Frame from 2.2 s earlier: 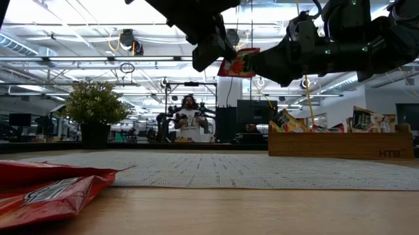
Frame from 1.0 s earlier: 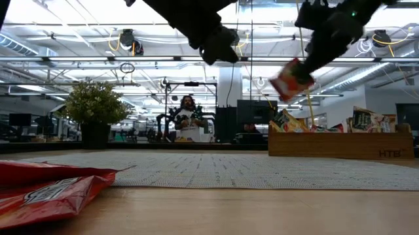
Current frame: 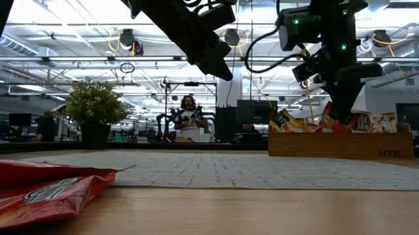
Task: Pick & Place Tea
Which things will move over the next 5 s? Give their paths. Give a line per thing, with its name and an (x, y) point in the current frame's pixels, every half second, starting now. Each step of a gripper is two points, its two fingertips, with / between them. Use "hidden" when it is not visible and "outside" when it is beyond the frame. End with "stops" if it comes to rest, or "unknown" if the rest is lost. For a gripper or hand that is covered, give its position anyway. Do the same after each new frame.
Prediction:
red tea packet: (335, 122) (329, 129) (327, 131) stops
robot's left gripper: (233, 79)/(233, 79) (232, 80)/(234, 81) (233, 81)/(233, 81) (232, 80)/(233, 82) (221, 91)/(222, 93) (107, 135)/(107, 136) outside outside outside outside outside
robot's right gripper: (345, 116)/(345, 116) (334, 119)/(334, 119) (328, 123)/(328, 123) (325, 123)/(323, 118) (322, 113)/(320, 108) (293, 74)/(295, 73) (265, 60)/(264, 64) (266, 54)/(265, 58) (267, 56)/(266, 60) stops

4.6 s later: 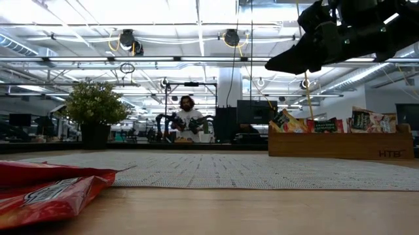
red tea packet: hidden hidden hidden hidden hidden hidden hidden hidden (204, 67) (216, 67) (228, 66)
robot's left gripper: outside outside outside outside outside outside outside (177, 79)/(176, 80) (197, 77)/(197, 78) (198, 79)/(198, 79) (207, 77)/(207, 78)
robot's right gripper: (267, 59)/(266, 63) (267, 60)/(266, 63) (267, 60)/(266, 63) (267, 60)/(266, 63) (268, 61)/(266, 64) (268, 61)/(266, 64) (267, 62)/(266, 66) (242, 71)/(244, 77) (224, 62)/(224, 70) (215, 57)/(215, 65) (216, 61)/(216, 61)

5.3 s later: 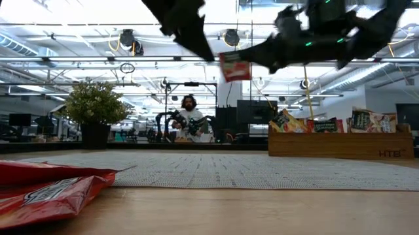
red tea packet: (235, 66) (282, 93) (321, 117) (326, 129) (326, 128) (325, 128) (326, 129) (326, 130) (326, 132) (327, 133) (328, 134)
robot's left gripper: (214, 62)/(215, 62) (205, 62)/(207, 61) (204, 65)/(207, 64) (204, 64)/(207, 63) (204, 64)/(207, 63) (204, 65)/(207, 64) (204, 65)/(207, 64) (204, 65)/(207, 64) (202, 68)/(205, 68) stops
robot's right gripper: (239, 53)/(239, 53) (306, 77)/(306, 77) (322, 92)/(322, 92) (331, 111)/(331, 111) (329, 112)/(329, 112) (331, 116)/(331, 114) (309, 58)/(308, 57) (322, 116)/(322, 116) (324, 133)/(324, 133) (330, 144)/(330, 144) (323, 136)/(323, 136)

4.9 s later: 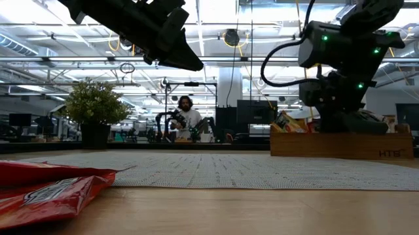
red tea packet: hidden hidden hidden hidden hidden (16, 159) (24, 164) (29, 167) stops
robot's left gripper: (202, 68)/(205, 68) (202, 68)/(205, 68) (202, 68)/(205, 67) (179, 87)/(182, 86) (52, 120)/(47, 107) outside outside outside outside outside (70, 77)/(63, 71)
robot's right gripper: (325, 138)/(325, 138) (322, 133)/(322, 133) (308, 102)/(308, 102) (299, 76)/(299, 76) stops

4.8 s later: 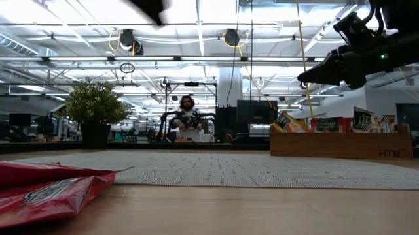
red tea packet: (29, 167) (29, 167) hidden hidden (52, 127) (152, 88) (190, 75) (212, 69) (234, 63) (252, 55) (271, 47)
robot's left gripper: (164, 29)/(163, 13) (14, 128)/outside (13, 189)/outside (7, 196)/(2, 199) (50, 129)/(49, 129) (157, 83)/(157, 83) (230, 53)/(230, 53) (236, 57)/(236, 57) (238, 60)/(238, 60) (240, 54)/(239, 57) (276, 23)/(277, 21)
robot's right gripper: (299, 74)/(299, 74) (299, 74)/(299, 74) (299, 74)/(299, 74) (299, 74)/(299, 74) (299, 74)/(299, 74) (296, 53)/(296, 53) (270, 57)/(267, 65) (247, 40)/(241, 53) (244, 48)/(240, 57) (249, 65)/(249, 66) (296, 48)/(296, 48)

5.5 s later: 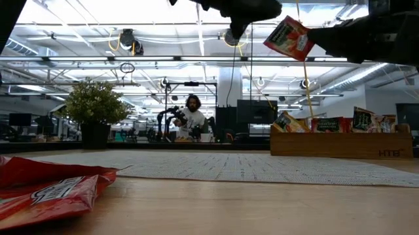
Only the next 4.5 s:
red tea packet: (290, 39) (291, 39) (291, 38) (287, 41) (269, 54) (252, 67) (238, 78) (244, 78) (274, 82) (306, 93)
robot's left gripper: (281, 14)/(281, 10) (278, 53)/(280, 45) (269, 49)/(273, 38) (280, 47)/(283, 35) (262, 53)/(262, 53) (230, 77)/(230, 77) (229, 75)/(229, 75) (230, 75)/(230, 75) (247, 56)/(247, 54) (251, 54)/(251, 53)
robot's right gripper: (305, 30)/(305, 30) (305, 30)/(305, 30) (306, 27)/(306, 27) (306, 27)/(306, 27) (303, 31)/(303, 31) (264, 62)/(263, 66) (237, 63)/(235, 68) (235, 70)/(235, 70) (279, 71)/(279, 71) (317, 87)/(317, 87)

